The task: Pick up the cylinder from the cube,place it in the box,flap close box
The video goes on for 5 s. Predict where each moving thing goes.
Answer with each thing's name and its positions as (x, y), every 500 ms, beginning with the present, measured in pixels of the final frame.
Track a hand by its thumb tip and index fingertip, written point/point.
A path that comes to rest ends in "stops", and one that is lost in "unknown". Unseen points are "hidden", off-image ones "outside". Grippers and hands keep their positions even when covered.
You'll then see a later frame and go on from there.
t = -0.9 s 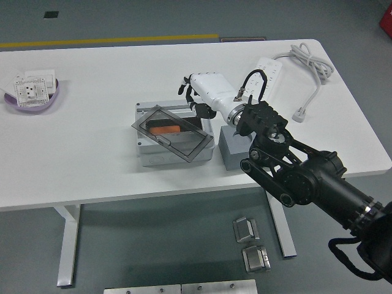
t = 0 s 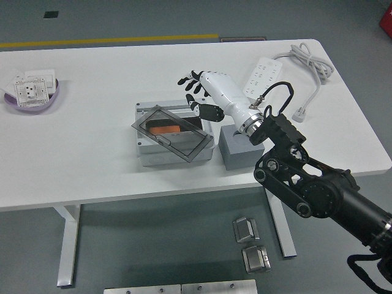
white and black robot hand: (188, 95)/(178, 83) (227, 85)/(222, 68) (246, 89)/(244, 74) (255, 92)/(254, 79) (260, 95)/(259, 83) (252, 98)/(251, 87) (254, 89)/(254, 78) (267, 91)/(266, 81) (275, 93)/(274, 83) (278, 91)/(277, 81) (279, 90)/(280, 78)

